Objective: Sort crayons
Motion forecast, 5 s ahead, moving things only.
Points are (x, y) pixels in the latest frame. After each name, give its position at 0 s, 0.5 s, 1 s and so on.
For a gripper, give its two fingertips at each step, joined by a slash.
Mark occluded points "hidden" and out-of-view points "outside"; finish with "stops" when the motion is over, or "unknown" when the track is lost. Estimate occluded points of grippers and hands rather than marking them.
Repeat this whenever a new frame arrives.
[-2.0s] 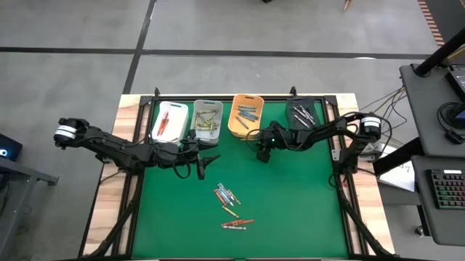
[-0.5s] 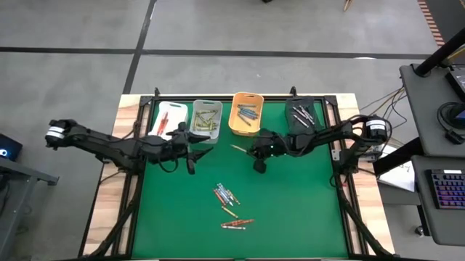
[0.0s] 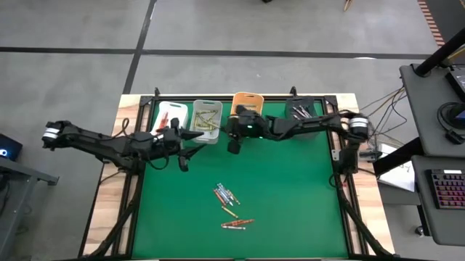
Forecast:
yellow-green crayon: (214, 125) (203, 132) stops
robot's left gripper: (204, 133)/(206, 142) (199, 133)/(201, 142) (201, 141)/(203, 149) (208, 167)/(208, 176) (216, 188)/(215, 197) (218, 197)/(216, 206) (218, 196)/(216, 203) (219, 195)/(217, 201) (219, 195)/(217, 201) (219, 196)/(217, 202) (216, 198)/(215, 202)
robot's right gripper: (221, 129)/(221, 129) (209, 128)/(210, 125) (218, 134)/(219, 127) (240, 158)/(240, 151) (262, 171)/(262, 164) stops

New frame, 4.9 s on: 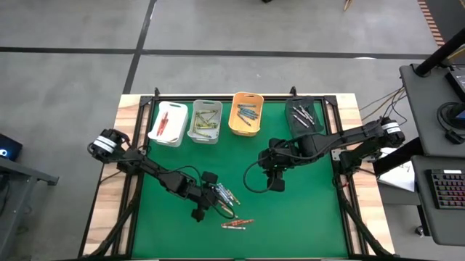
red crayon: (219, 198) (218, 199) (210, 186) (195, 153) (187, 145) (180, 136) (177, 134) hidden (177, 134) stops
robot's left gripper: (217, 197)/(215, 203) (214, 199)/(213, 200) (210, 198)/(210, 198) (193, 155)/(193, 155) (170, 119)/(170, 119) (165, 120)/(165, 120) (162, 118)/(164, 120) (181, 133)/(184, 135) (207, 171)/(207, 175) (211, 183)/(211, 186) (217, 204)/(217, 208)
robot's right gripper: (264, 173)/(264, 167) (263, 173)/(264, 167) (263, 173)/(264, 167) (263, 173)/(263, 167) (261, 173)/(260, 167) (260, 173)/(260, 167) (260, 173)/(260, 167) (260, 174)/(261, 169) (260, 201)/(261, 196) (254, 217)/(254, 211) (243, 218)/(245, 212)

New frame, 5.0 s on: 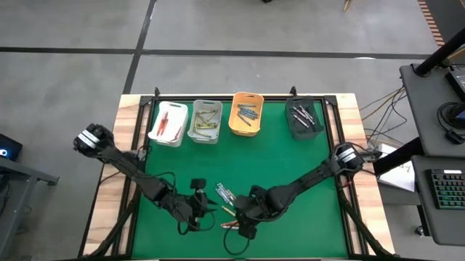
yellow-green crayon: (230, 212) (230, 212) (230, 212) (230, 212) (230, 212) (230, 212) (230, 211) (230, 209) (228, 204) (219, 200) (215, 193)
robot's left gripper: (217, 204)/(217, 208) (226, 213)/(225, 218) (230, 210)/(229, 219) (231, 208)/(229, 216) (230, 210)/(229, 214) (228, 210)/(228, 212) (228, 211)/(228, 211) (229, 210)/(229, 210) (226, 204)/(226, 204) (215, 203)/(215, 203) (214, 193)/(214, 193)
robot's right gripper: (243, 218)/(245, 212) (257, 237)/(258, 231) (256, 237)/(257, 231) (256, 237)/(257, 231) (256, 237)/(257, 231) (255, 236)/(256, 230) (255, 236)/(256, 230) (247, 225)/(249, 219) (248, 220)/(249, 215) (226, 210)/(228, 203) (220, 199)/(222, 188)

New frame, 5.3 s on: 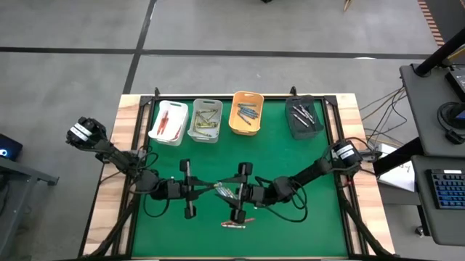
yellow-green crayon: (214, 186) (217, 184) (206, 148) (206, 116) (211, 118) stops
robot's left gripper: (214, 186)/(214, 186) (214, 182)/(214, 185) (196, 148)/(202, 157) (179, 130)/(186, 138) (179, 130)/(186, 138) (189, 143)/(195, 151) (205, 174)/(206, 184) (214, 185)/(213, 194) (220, 194)/(218, 202) (221, 192)/(218, 200) (218, 190)/(215, 198)
robot's right gripper: (216, 193)/(219, 181) (214, 180)/(215, 179) (205, 147)/(206, 147) (205, 112)/(205, 111) (206, 114)/(208, 110) (204, 123)/(206, 117) (221, 155)/(221, 149) (251, 187)/(250, 181) (263, 205)/(262, 200) stops

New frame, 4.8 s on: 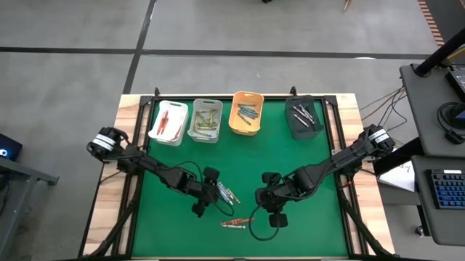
blue crayon: (222, 196) (222, 196) (221, 197) (219, 197) (217, 194) (217, 183) (219, 179) (222, 166) (231, 135) (239, 116) (238, 118)
robot's left gripper: (219, 191)/(216, 198) (217, 191)/(214, 198) (215, 194)/(213, 197) (213, 198)/(213, 198) (215, 196)/(215, 196) (216, 184)/(216, 184) (221, 180)/(221, 180) (220, 175)/(221, 180) (209, 157)/(211, 163) (209, 158)/(212, 165) (212, 167)/(214, 174)
robot's right gripper: (263, 208)/(262, 204) (261, 206)/(261, 202) (261, 205)/(261, 202) (257, 208)/(256, 204) (241, 210)/(240, 207) (229, 187)/(228, 182) (219, 184)/(219, 174) (219, 176)/(219, 175) (239, 123)/(239, 123) (242, 107)/(245, 104) (227, 139)/(230, 135)

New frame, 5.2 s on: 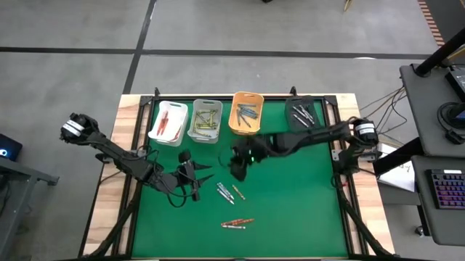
yellow-green crayon: (238, 192) (238, 192) hidden hidden hidden hidden hidden hidden (199, 117) (201, 117) (203, 116)
robot's left gripper: (212, 167)/(214, 174) (210, 165)/(212, 172) (204, 169)/(206, 176) (204, 169)/(205, 176) (204, 169)/(206, 176) (204, 169)/(206, 176) (204, 169)/(205, 176) (203, 164)/(205, 171) (207, 179)/(209, 187) (202, 177)/(204, 184) (202, 177)/(204, 184)
robot's right gripper: (228, 163)/(230, 159) (239, 192)/(242, 188) (241, 197)/(245, 192) (241, 195)/(243, 191) (241, 191)/(244, 188) (243, 191)/(246, 188) (242, 190)/(244, 187) (241, 181)/(241, 181) (203, 126)/(203, 126) (203, 112)/(204, 112) (203, 114)/(204, 113)

